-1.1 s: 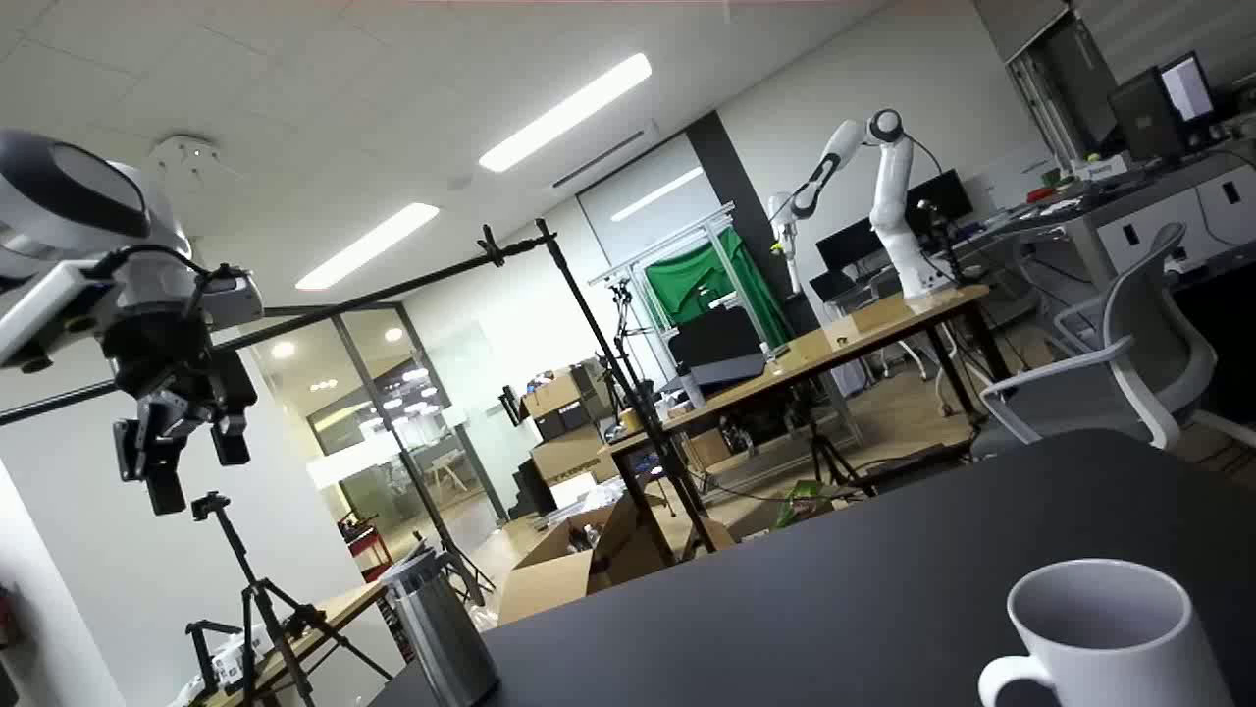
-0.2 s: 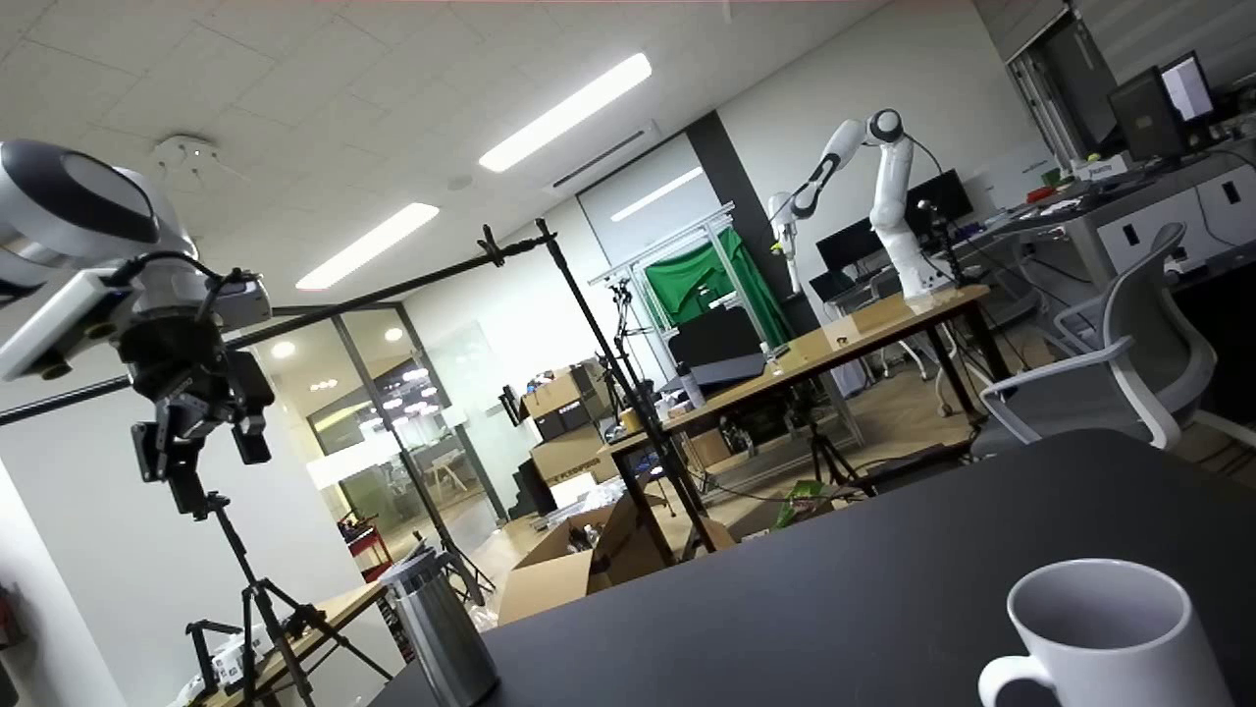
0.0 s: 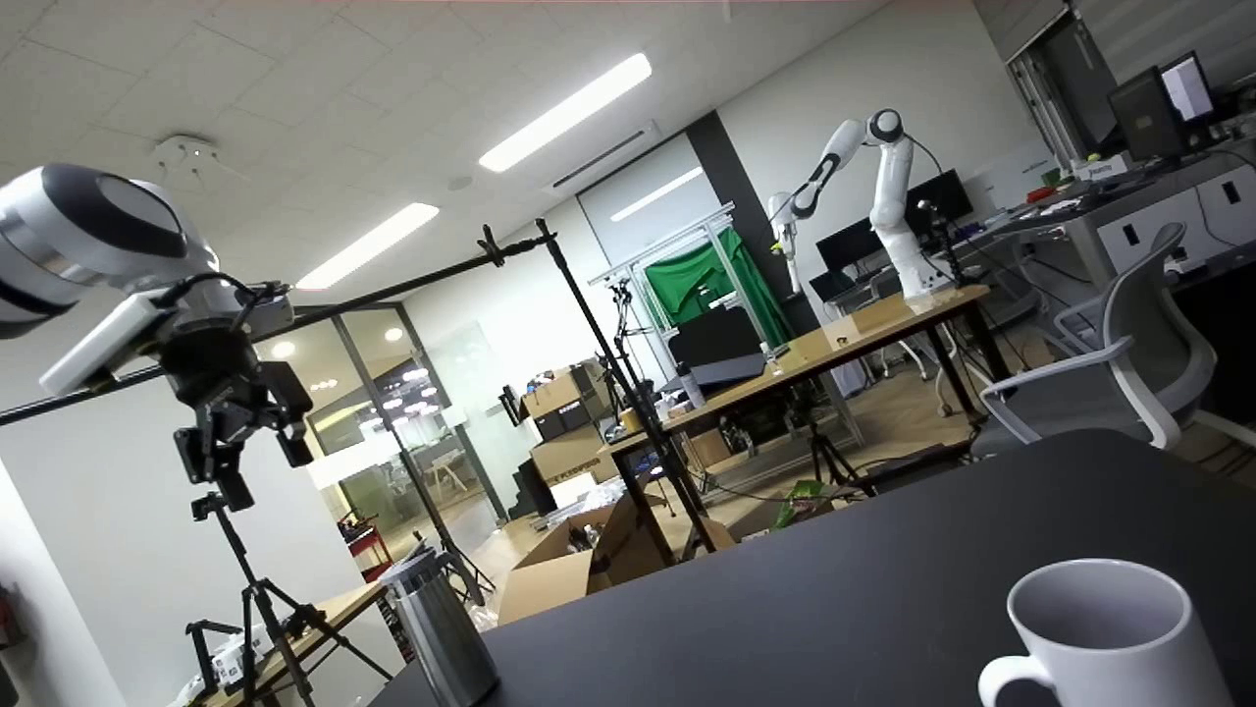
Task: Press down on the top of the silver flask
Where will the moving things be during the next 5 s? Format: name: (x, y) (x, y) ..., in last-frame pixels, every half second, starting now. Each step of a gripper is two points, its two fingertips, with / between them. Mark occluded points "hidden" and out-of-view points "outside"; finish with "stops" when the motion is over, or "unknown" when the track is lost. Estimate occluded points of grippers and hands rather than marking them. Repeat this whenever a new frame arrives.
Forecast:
gripper: (302, 468)/(245, 508) (386, 479)/(361, 492) (379, 499)/(378, 499) (382, 498)/(381, 498) (383, 508)/(383, 508) (400, 529)/(399, 529) (406, 537)/(406, 537) (421, 542)/(420, 542) (428, 547)/(427, 547) (419, 528)/(418, 529) (405, 512)/(391, 520)

